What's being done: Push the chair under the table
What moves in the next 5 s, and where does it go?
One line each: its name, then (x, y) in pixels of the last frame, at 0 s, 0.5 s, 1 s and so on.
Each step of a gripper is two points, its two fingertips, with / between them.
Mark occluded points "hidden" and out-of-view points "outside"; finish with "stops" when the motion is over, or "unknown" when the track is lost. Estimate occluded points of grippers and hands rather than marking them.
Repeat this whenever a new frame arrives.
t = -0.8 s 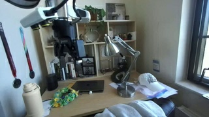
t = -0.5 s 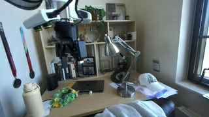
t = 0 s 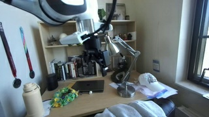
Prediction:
black chair with grey sweatshirt: (137, 110) (137, 110) (137, 110) (137, 110) (137, 110) (136, 110) (132, 109) (121, 107) (106, 105) (97, 104) (96, 103)
gripper: (105, 75)/(92, 71) (137, 89)/(123, 83) (158, 105)/(143, 95) outside/(163, 107) outside/(162, 108) outside/(151, 106) outside/(145, 101) (145, 116)/(133, 102) (126, 111)/(116, 99) (115, 106)/(105, 96) (115, 105)/(106, 95)

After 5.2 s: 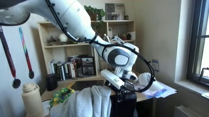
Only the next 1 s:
gripper: (116, 104)/(107, 94) (116, 83)/(106, 75) (112, 54)/(98, 50)

